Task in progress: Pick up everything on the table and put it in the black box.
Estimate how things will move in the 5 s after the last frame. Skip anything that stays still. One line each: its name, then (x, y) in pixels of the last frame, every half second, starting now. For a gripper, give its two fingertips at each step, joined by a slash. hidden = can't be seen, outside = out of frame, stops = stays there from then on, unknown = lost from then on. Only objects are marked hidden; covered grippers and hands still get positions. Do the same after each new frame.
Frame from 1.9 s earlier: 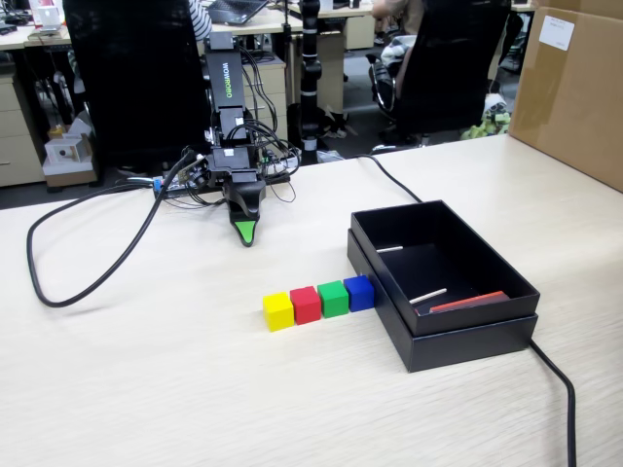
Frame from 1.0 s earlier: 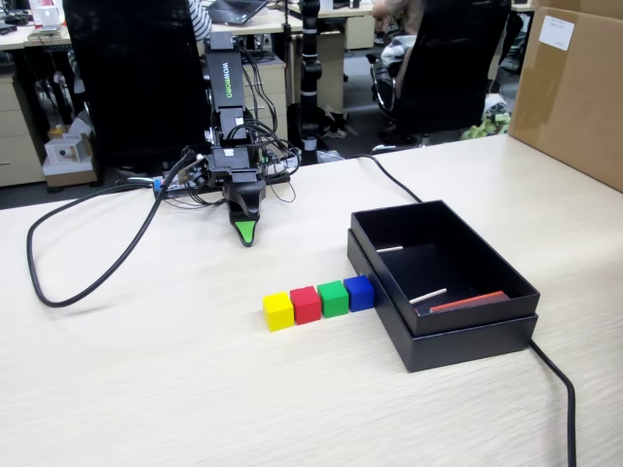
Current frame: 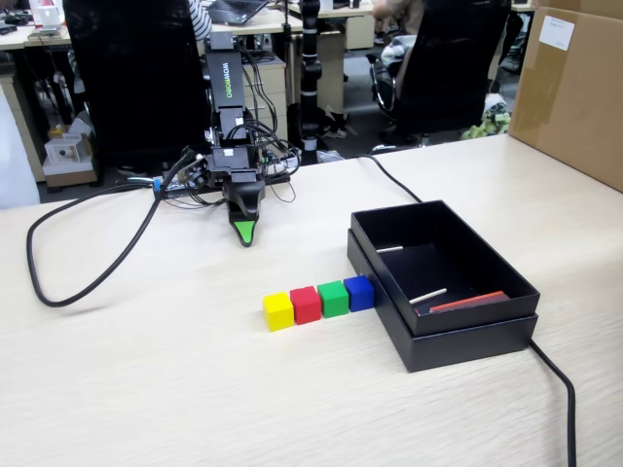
yellow cube: (278, 311) (278, 311) (278, 311) (278, 311) (284, 301) (309, 250) (341, 241) (377, 260) (413, 278) stops
black robot gripper: (246, 244)/(248, 216) (237, 233)/(237, 227) (256, 240)/(259, 247) (273, 286)/(279, 306) (280, 297)/(285, 323) (302, 250)/(314, 267) (332, 237)/(352, 246) (367, 247)/(396, 250) (401, 257)/(441, 253) (349, 270)/(372, 277) (296, 282)/(304, 301)

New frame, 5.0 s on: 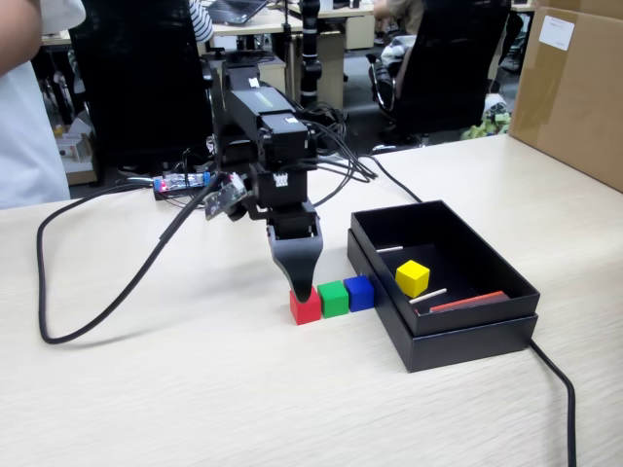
red cube: (306, 305) (305, 305) (297, 304) (416, 181) (428, 241) (429, 250) (430, 258) stops
green cube: (333, 299) (333, 299) (333, 299) (333, 299) (333, 299) (333, 299) (333, 299) (330, 300) (325, 302) (369, 274) (413, 246)
black robot gripper: (296, 282)/(304, 301) (298, 302)/(305, 327) (292, 307)/(295, 323) (401, 196)/(428, 193) (417, 248)/(437, 250) (373, 253)/(395, 265) (329, 259)/(353, 280) (314, 277)/(333, 298) (318, 305)/(327, 319) (361, 277)/(376, 289) (404, 250)/(425, 259)

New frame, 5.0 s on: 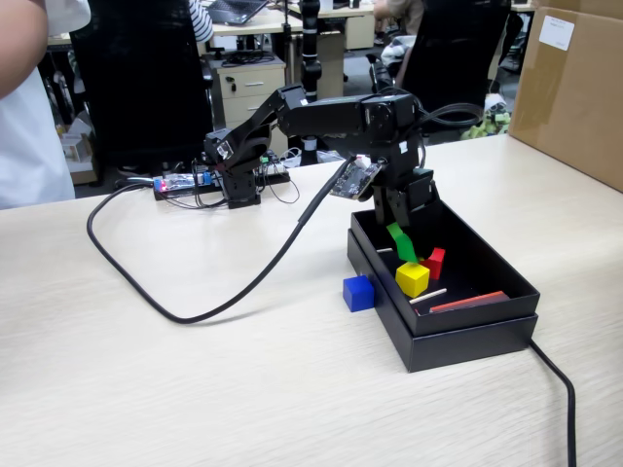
blue cube: (358, 293) (358, 293) (358, 293) (358, 293) (358, 293) (376, 274) (406, 244) (430, 221) (431, 233) (432, 242) (432, 242)
black robot gripper: (404, 250)/(425, 259) (395, 207)/(430, 198) (383, 211)/(417, 200) (369, 246)/(394, 246) (355, 281)/(370, 291) (366, 277)/(380, 290) (394, 247)/(411, 259) (416, 220)/(437, 227) (411, 200)/(444, 194) (394, 164)/(432, 142) (273, 161)/(281, 138)

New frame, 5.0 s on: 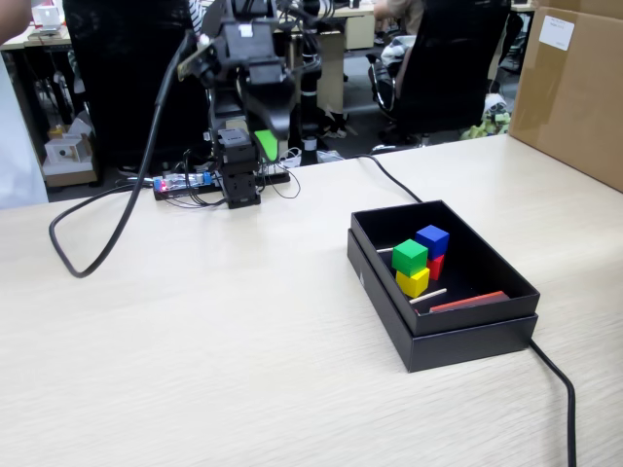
black robot gripper: (273, 161)/(281, 138) (258, 207)/(266, 186) (255, 237)/(265, 220) (256, 244)/(265, 213) stops

